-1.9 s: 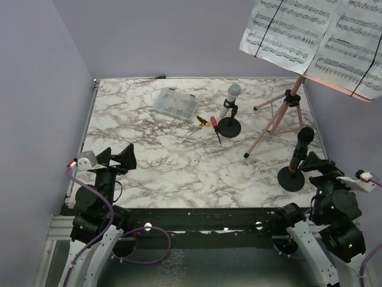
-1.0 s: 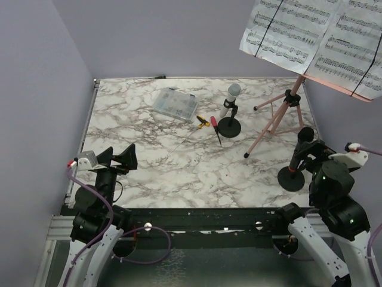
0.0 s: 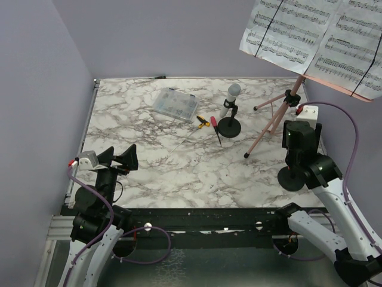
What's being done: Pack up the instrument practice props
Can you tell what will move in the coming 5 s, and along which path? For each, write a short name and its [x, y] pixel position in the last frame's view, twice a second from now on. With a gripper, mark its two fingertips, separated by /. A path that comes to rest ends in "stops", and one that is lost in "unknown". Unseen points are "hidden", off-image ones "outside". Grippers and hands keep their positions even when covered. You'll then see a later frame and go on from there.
black microphone with orange end: [301, 147] [288, 143] [258, 145] [231, 146] [205, 139] [198, 135] stops
black round-base microphone stand: [292, 175] [285, 168] [253, 167] [228, 166] [208, 161] [200, 158] [199, 158] [199, 158] [197, 159] [196, 159] [194, 159]
robot's left gripper: [114, 146]/[135, 144] [115, 146]/[135, 144] [117, 145]/[138, 144] [125, 143]/[146, 143] [135, 141]/[155, 145] [156, 137]/[174, 145] [177, 134]/[191, 148] [187, 128]/[200, 145] [181, 129]/[196, 144] [184, 129]/[198, 145] [187, 131]/[198, 145]
robot's right gripper: [293, 134]/[310, 136] [281, 133]/[295, 132] [251, 136]/[261, 131] [232, 134]/[239, 127] [201, 131]/[207, 124] [196, 126]/[204, 121] [197, 126]/[204, 122] [197, 126]/[204, 123] [201, 125]/[208, 124] [201, 126]/[207, 125] [196, 134]/[204, 133]

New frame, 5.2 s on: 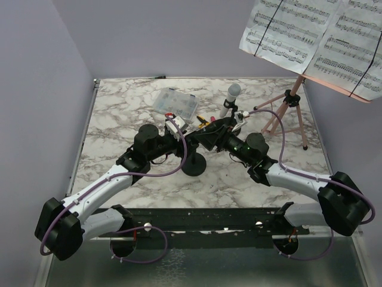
robot's left gripper: [188, 132]/[199, 145] [189, 135]/[200, 146] [187, 133]/[201, 146] [176, 134]/[193, 144] [181, 145]/[197, 155] [182, 150]/[200, 158] [177, 150]/[196, 157] [172, 150]/[191, 158] [161, 138]/[181, 143] [162, 137]/[182, 143] [173, 145]/[191, 152]
robot's right gripper: [196, 135]/[203, 134] [197, 131]/[202, 130] [196, 130]/[200, 129] [194, 128]/[198, 126] [193, 125]/[197, 124] [194, 125]/[198, 124] [198, 126]/[201, 125] [199, 129]/[203, 128] [201, 133]/[205, 131] stops

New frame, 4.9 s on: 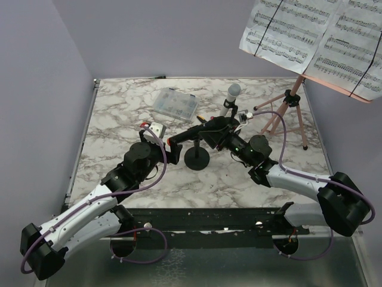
black microphone with orange end: [202, 130] [202, 130] [202, 130] [202, 130] [201, 131] [199, 141] [200, 142] [200, 143] [200, 144] [200, 146] [202, 148]
black round-base microphone stand: [196, 154] [196, 154] [196, 154] [196, 154] [195, 155] [190, 159] [190, 160] [190, 160] [190, 161] [190, 161] [187, 160]
robot's left gripper: [164, 139]/[182, 146] [189, 149]/[206, 156] [188, 142]/[206, 145] [197, 138]/[203, 139] [195, 139]/[199, 140] [192, 146]/[195, 149] [192, 147]/[196, 150] [192, 148]/[196, 150] [191, 147]/[195, 150] [190, 148]/[193, 151] [186, 147]/[190, 149]
robot's right gripper: [200, 133]/[203, 131] [199, 133]/[203, 131] [200, 133]/[203, 131] [201, 136]/[204, 135] [211, 145]/[219, 141] [220, 144]/[233, 131] [209, 153]/[217, 138] [204, 156]/[208, 145] [204, 158]/[207, 151] [206, 161]/[208, 154] [207, 161]/[209, 154]

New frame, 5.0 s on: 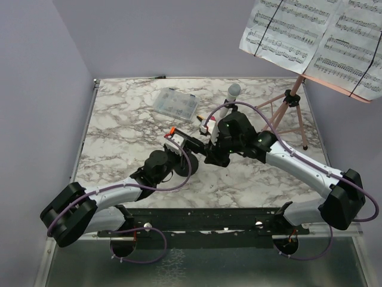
black microphone with orange end: [202, 148] [218, 170] [219, 169] [218, 167] [216, 166] [214, 164] [213, 163] [210, 160] [208, 159] [205, 160] [201, 160]
black round-base microphone stand: [187, 160] [164, 150] [154, 149] [136, 138] [138, 115] [140, 111] stops
robot's left gripper: [186, 147]/[189, 149] [159, 138]/[163, 138] [152, 139]/[156, 139] [123, 128]/[128, 127] [130, 101]/[134, 100] [125, 97]/[140, 95] [132, 102]/[150, 107] [160, 129]/[173, 146] [180, 143]/[186, 165] [192, 147]/[193, 168] [197, 161]/[197, 168]
robot's right gripper: [207, 162]/[210, 154] [223, 178]/[225, 171] [223, 177]/[226, 170] [222, 175]/[224, 168] [220, 174]/[223, 167] [217, 172]/[220, 165] [216, 171]/[219, 164] [214, 168]/[217, 161] [212, 167]/[214, 160] [209, 169]/[211, 162] [207, 171]/[209, 164]

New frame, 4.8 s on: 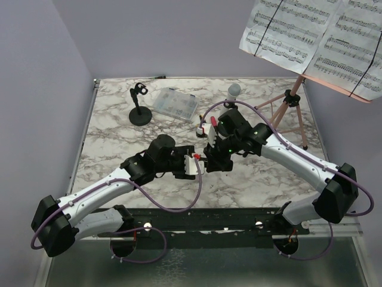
black microphone with orange end: [203, 161] [199, 160] [177, 146] [154, 132] [148, 127] stops
robot's left gripper: [196, 154]/[196, 170] [196, 159]/[196, 167] [174, 146]/[177, 152] [147, 139]/[153, 142] [142, 133]/[148, 136] [140, 125]/[149, 129] [134, 122]/[151, 129] [131, 117]/[152, 120] [129, 124]/[150, 123] [140, 136]/[161, 138] [146, 136]/[167, 141]
robot's right gripper: [207, 170]/[209, 163] [207, 170]/[209, 163] [213, 156]/[225, 137] [226, 150]/[244, 134] [232, 148]/[252, 134] [234, 147]/[254, 133] [233, 146]/[252, 132] [230, 147]/[250, 134] [218, 140]/[237, 127] [218, 119]/[238, 108] [222, 106]/[240, 100]

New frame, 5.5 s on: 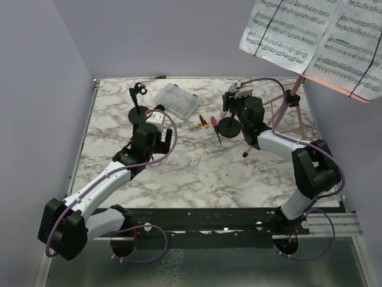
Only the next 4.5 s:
white microphone with grey head: [230, 99] [233, 103] [218, 116] [201, 129] [196, 134] [196, 135] [196, 135] [199, 135] [203, 134] [205, 134]
black round-base microphone stand: [230, 123] [233, 126] [222, 137] [207, 149] [202, 154] stops
robot's left gripper: [146, 136]/[167, 141] [144, 136]/[165, 140] [145, 135]/[165, 140] [148, 136]/[169, 141] [151, 135]/[171, 141] [158, 136]/[177, 146] [169, 138]/[184, 153] [177, 140]/[190, 155] [183, 137]/[196, 153] [189, 135]/[199, 149]
robot's right gripper: [225, 95]/[237, 92] [226, 99]/[234, 96] [219, 105]/[227, 100] [190, 132]/[196, 125] [186, 137]/[193, 127] [189, 137]/[198, 125] [187, 135]/[197, 125] [186, 133]/[193, 127] [194, 132]/[201, 127] [195, 134]/[201, 128]

